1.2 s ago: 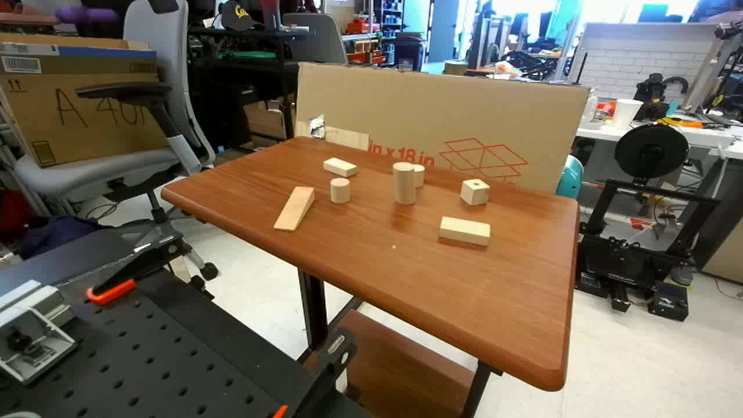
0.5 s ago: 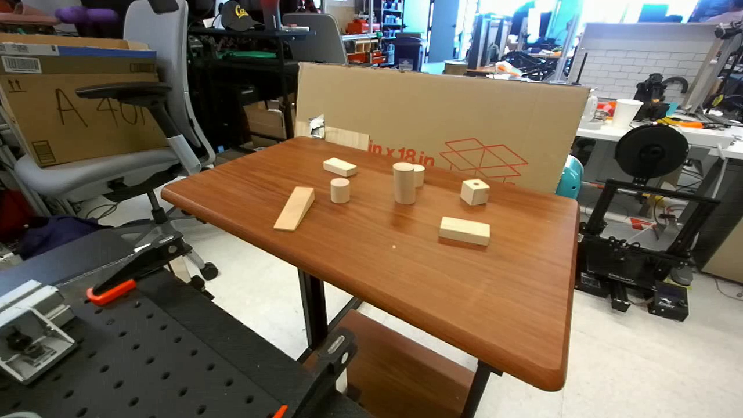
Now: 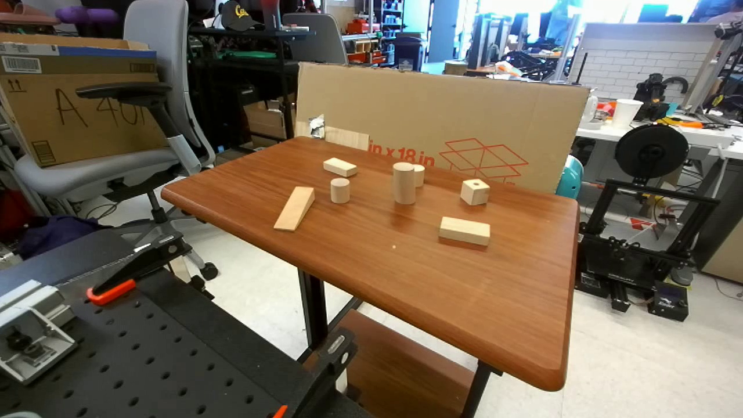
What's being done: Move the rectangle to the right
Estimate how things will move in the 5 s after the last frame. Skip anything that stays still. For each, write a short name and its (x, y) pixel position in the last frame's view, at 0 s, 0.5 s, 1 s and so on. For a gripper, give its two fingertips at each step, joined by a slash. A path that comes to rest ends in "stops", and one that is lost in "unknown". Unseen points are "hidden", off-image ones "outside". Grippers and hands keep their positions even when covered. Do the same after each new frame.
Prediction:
rectangular wooden block: (340, 167) (340, 167) (340, 167) (340, 167) (340, 167) (340, 167) (340, 167) (340, 167) (340, 166) (333, 145) (330, 121)
gripper: outside (348, 26)/(307, 24) (375, 93)/(340, 85) (352, 132)/(325, 119) (345, 152)/(316, 140) (351, 157)/(317, 147) (357, 162)/(323, 152) (359, 172)/(325, 162) (353, 173)/(329, 166) (346, 154)/(322, 149) (342, 114)/(313, 116)

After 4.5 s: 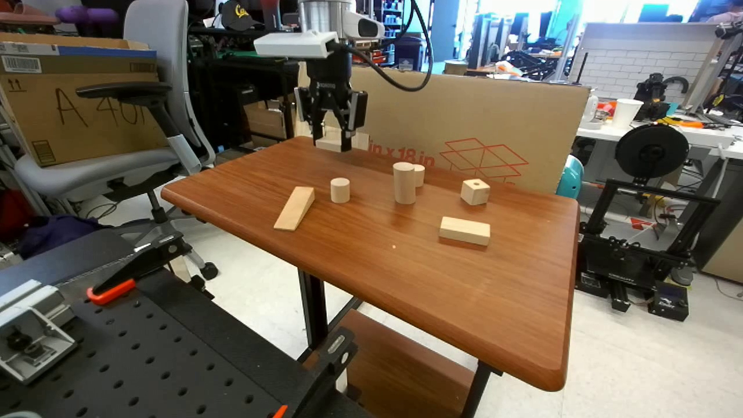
rectangular wooden block: (332, 144) (330, 119) (329, 94) (344, 122) (360, 150) (356, 178) (358, 202) (361, 212) (358, 215) stops
gripper: (345, 152)/(321, 147) (342, 112)/(313, 114) (352, 97)/(316, 101) (386, 120)/(346, 119) (384, 157)/(343, 152) (379, 192)/(339, 185) (377, 213)/(339, 203) (384, 222)/(347, 212) (374, 225)/(337, 215) (381, 218)/(329, 205) (369, 165)/(316, 158)

